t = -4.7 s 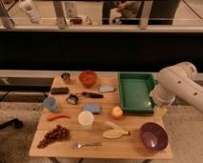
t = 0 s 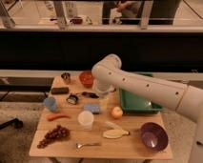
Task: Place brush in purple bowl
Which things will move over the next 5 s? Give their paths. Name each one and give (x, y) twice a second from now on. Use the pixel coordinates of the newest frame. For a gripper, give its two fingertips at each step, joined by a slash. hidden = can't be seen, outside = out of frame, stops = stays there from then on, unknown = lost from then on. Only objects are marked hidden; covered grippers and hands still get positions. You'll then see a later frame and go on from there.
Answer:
robot's right gripper: (102, 108)/(93, 89) (97, 107)/(88, 88) (95, 107)/(87, 88) (94, 105)/(87, 86) (95, 104)/(89, 85) (95, 102)/(89, 85) (96, 100)/(91, 83) (95, 100)/(91, 84) (95, 99)/(91, 87) stops

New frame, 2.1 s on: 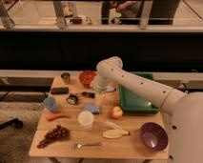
robot's right gripper: (96, 104)/(90, 85) (95, 102)/(89, 84) (96, 100)/(91, 83) (95, 99)/(91, 85) (95, 99)/(92, 87) (95, 99)/(92, 88) (96, 99)/(93, 88) (97, 99)/(95, 89) (97, 98)/(96, 92) (97, 94)/(96, 93) (93, 88)/(93, 87)

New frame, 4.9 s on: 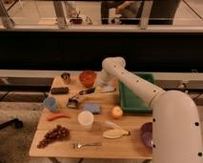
black-handled dish brush: (82, 96) (79, 94) (80, 91) (84, 87) (85, 85) (92, 85) (100, 84) (109, 86) (119, 88) (126, 93) (133, 98)
robot's right gripper: (94, 89)/(94, 88) (90, 86)/(89, 85) (86, 82)/(86, 81) (85, 79)/(85, 78) (85, 77)/(85, 76) (93, 75)/(92, 73) (103, 75)/(103, 73) (111, 77)/(111, 75) (122, 79)/(122, 78) (129, 84)/(129, 82) (137, 90)/(137, 89)

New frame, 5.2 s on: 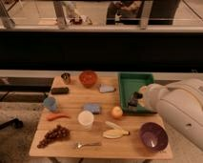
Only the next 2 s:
black-handled dish brush: (135, 101) (143, 107) (147, 112) (151, 117) (151, 122)
robot's right gripper: (140, 93)/(140, 91) (148, 99)/(148, 97) (154, 106)/(154, 104) (159, 109)/(159, 107) (159, 114)/(160, 113)

